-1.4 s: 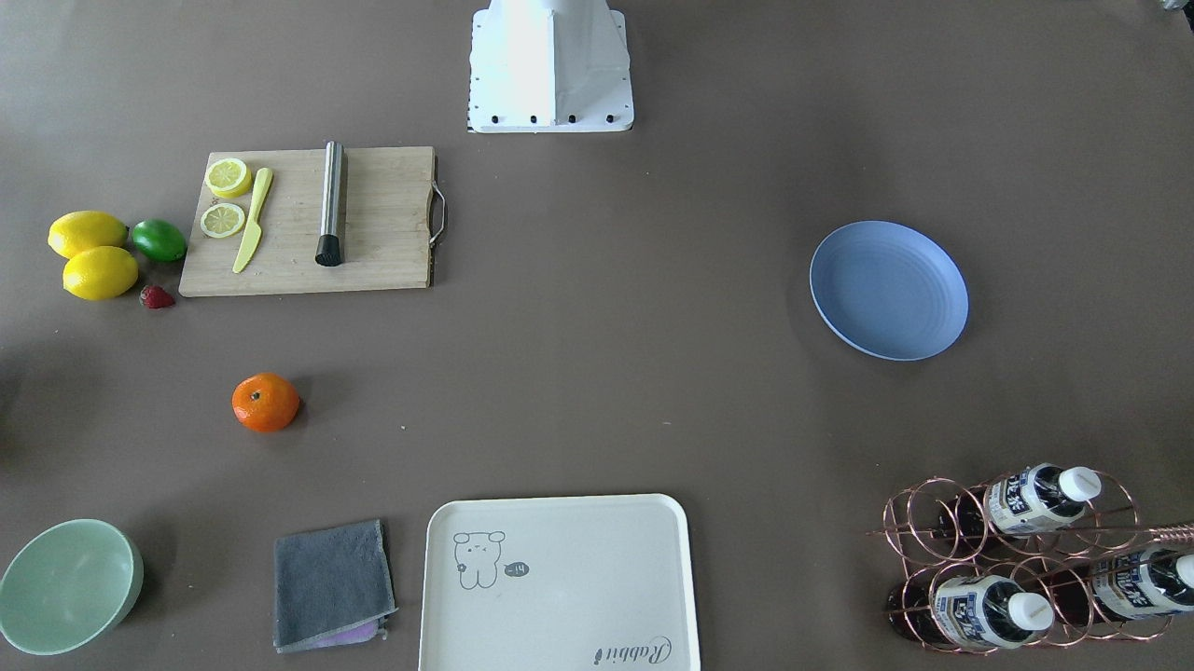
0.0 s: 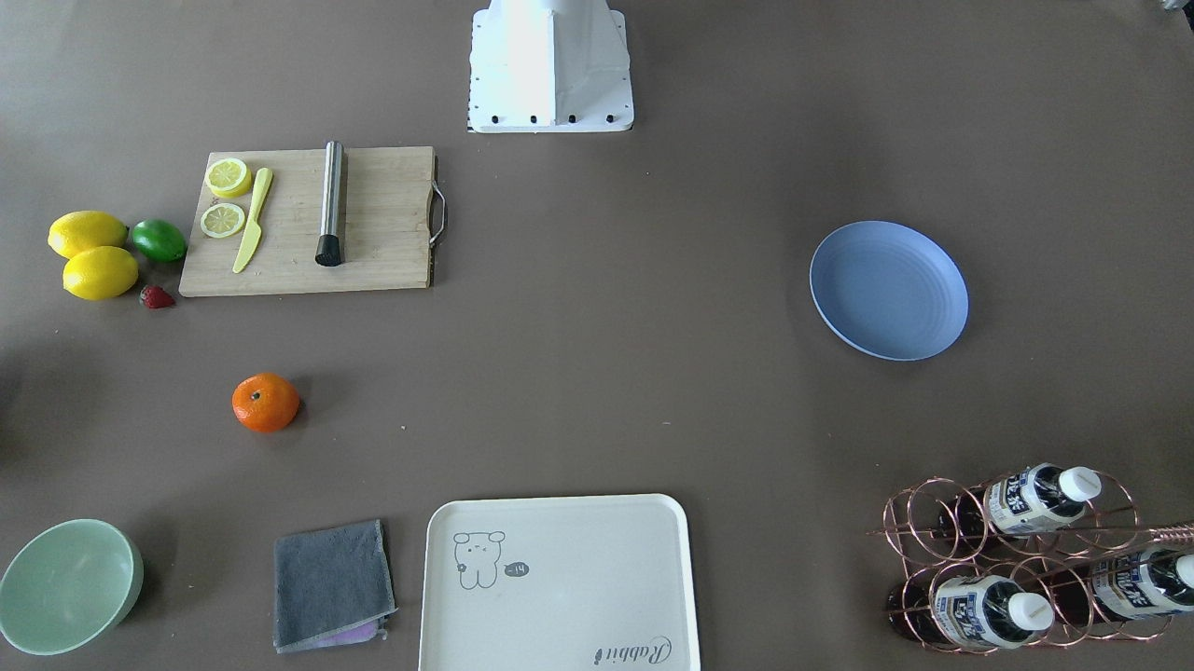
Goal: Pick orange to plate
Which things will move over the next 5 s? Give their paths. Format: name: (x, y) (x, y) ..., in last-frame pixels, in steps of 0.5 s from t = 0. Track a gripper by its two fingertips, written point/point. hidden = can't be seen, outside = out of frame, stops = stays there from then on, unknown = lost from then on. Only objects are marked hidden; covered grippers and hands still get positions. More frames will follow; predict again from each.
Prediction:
blue plate: (888, 291) (888, 291) (888, 291) (888, 291) (888, 291) (887, 291) (886, 291) (835, 299) (767, 310) (633, 323) (583, 327)
robot's left gripper: outside outside outside outside/(1147, 253) (1079, 289)/(1020, 273) (1005, 304)/(952, 290) (969, 306)/(938, 297) (945, 299)/(944, 299) (864, 320)/(862, 319) (695, 335)/(693, 334) (625, 326)/(623, 326)
robot's right gripper: outside outside outside outside (33, 304)/outside (97, 319)/(11, 327) (101, 320)/(16, 328) (101, 320)/(16, 328) (102, 320)/(18, 328) (104, 321)/(20, 329) (111, 326)/(28, 334)

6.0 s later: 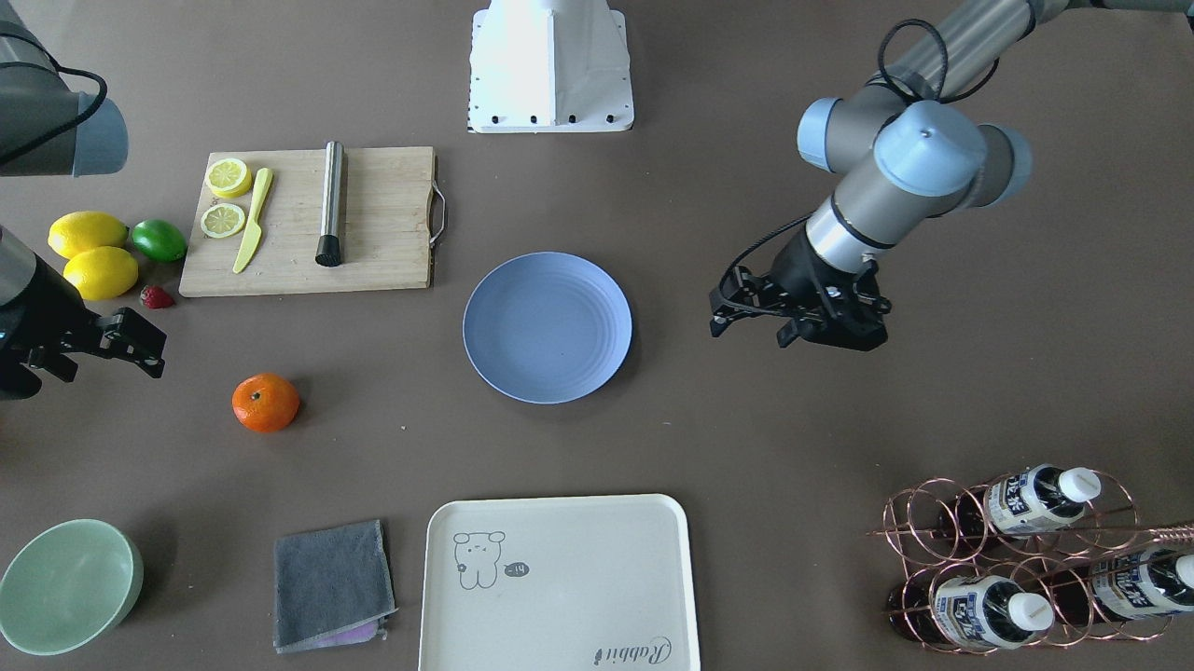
orange: (265, 403) (265, 403) (265, 403) (265, 403) (314, 392) (420, 370) (483, 354) (513, 343) (544, 332) stops
robot's left gripper: (790, 346)/(728, 335) (1015, 337)/(949, 317) (1048, 329)/(982, 308) (1050, 327)/(984, 307) (1051, 326)/(985, 305) (1051, 326)/(986, 305) (1051, 325)/(986, 303) (1051, 324)/(986, 303) (1058, 318)/(994, 299) (1167, 290)/(1101, 277) outside
robot's right gripper: (163, 374)/(83, 377) (229, 393)/(153, 396) (280, 404)/(209, 407) (300, 401)/(231, 403) (318, 396)/(264, 397) (437, 378)/(382, 374) (548, 350)/(496, 339) (573, 333)/(522, 324) (579, 334)/(515, 323) (545, 346)/(475, 337) (394, 362)/(314, 361)

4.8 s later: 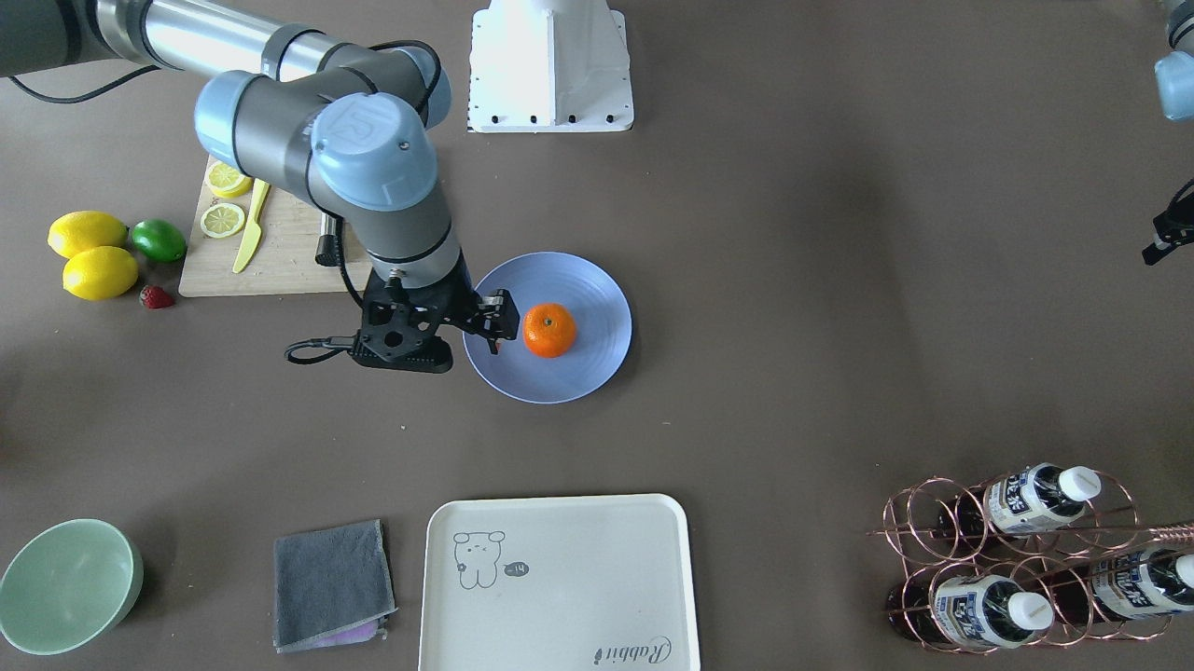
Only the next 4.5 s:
robot's left gripper: outside/(1167, 256) outside stops
robot's right gripper: (476, 350)/(400, 344) (281, 383)/(194, 389) (12, 375)/outside outside outside outside outside outside outside outside

